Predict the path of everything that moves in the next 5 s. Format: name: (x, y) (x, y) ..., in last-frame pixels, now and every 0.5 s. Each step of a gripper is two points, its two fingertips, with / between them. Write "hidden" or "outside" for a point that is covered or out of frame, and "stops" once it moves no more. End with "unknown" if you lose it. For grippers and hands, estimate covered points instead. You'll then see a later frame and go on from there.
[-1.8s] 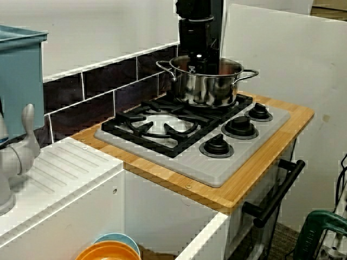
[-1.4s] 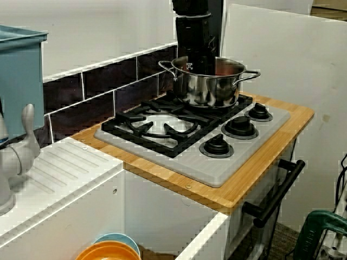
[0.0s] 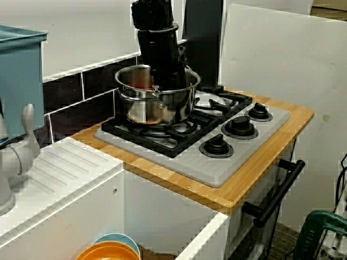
tan toy potato: hidden hidden hidden (171, 92) (172, 91) (172, 91) (173, 92) (174, 93) (177, 93) (181, 90) (185, 91)
black robot gripper: (167, 110)/(179, 98) (166, 101)/(178, 88) (166, 93)/(177, 79) (165, 87)/(176, 72) (162, 92)/(173, 77) (160, 97)/(170, 81) (158, 101)/(168, 85) (157, 101)/(167, 86) (157, 104)/(166, 90) (158, 108)/(166, 96) (160, 110)/(167, 100)

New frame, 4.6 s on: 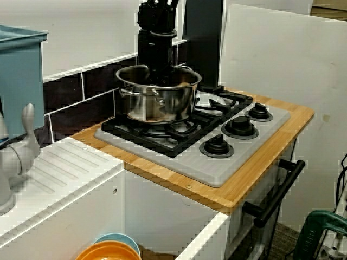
stainless steel pot: (158, 95) (162, 96) stops
tan toy potato: (182, 90) (186, 92) stops
black robot gripper: (158, 109)/(166, 97) (160, 110)/(167, 101) (160, 102)/(165, 95) (155, 79)/(159, 75) (153, 72)/(157, 69) (152, 68)/(156, 65) (152, 68)/(158, 63) (153, 74)/(166, 61) (148, 74)/(162, 59) (141, 72)/(156, 58) (136, 71)/(151, 56)

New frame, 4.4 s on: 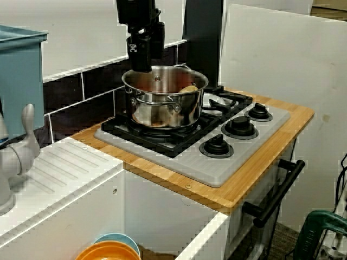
black robot gripper: (143, 72)/(157, 58) (137, 71)/(152, 56) (137, 69)/(154, 55) (147, 66)/(165, 54) (157, 63)/(176, 54) (158, 69)/(178, 61) (157, 72)/(178, 65) (152, 71)/(173, 66) (146, 70)/(168, 66) (141, 70)/(165, 66) (137, 69)/(162, 66)

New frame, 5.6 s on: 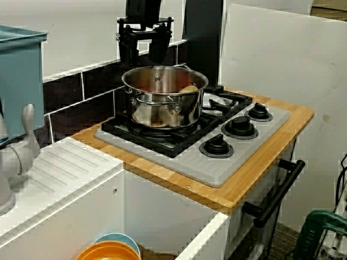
black robot gripper: (130, 66)/(156, 62) (135, 73)/(161, 69) (140, 81)/(166, 76) (143, 86)/(170, 81) (138, 82)/(166, 76) (133, 78)/(160, 72) (124, 78)/(152, 72) (115, 77)/(143, 73) (113, 86)/(142, 81) (114, 98)/(143, 92) (116, 106)/(141, 100)

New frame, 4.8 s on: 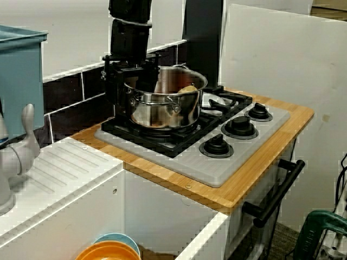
stainless steel pot: (164, 97) (161, 95) (159, 93) (158, 94) (157, 94) stops
tan toy potato: (187, 93) (181, 90) (175, 88) (173, 88) (172, 88) (171, 88) stops
black robot gripper: (114, 105)/(144, 99) (120, 106)/(138, 102) (125, 107)/(132, 105) (120, 107)/(135, 102) (114, 106)/(139, 100) (114, 106)/(138, 100) (118, 106)/(134, 101) (122, 105)/(130, 103) (121, 102)/(128, 100) (119, 99)/(127, 96) (114, 99)/(130, 94)

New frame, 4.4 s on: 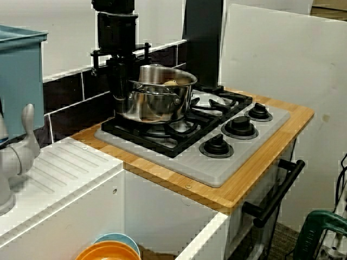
black robot gripper: (120, 99)/(126, 97) (115, 99)/(129, 95) (109, 98)/(132, 92) (106, 99)/(134, 91) (109, 101)/(133, 95) (112, 104)/(133, 98) (116, 106)/(130, 102) (121, 107)/(127, 105) stops

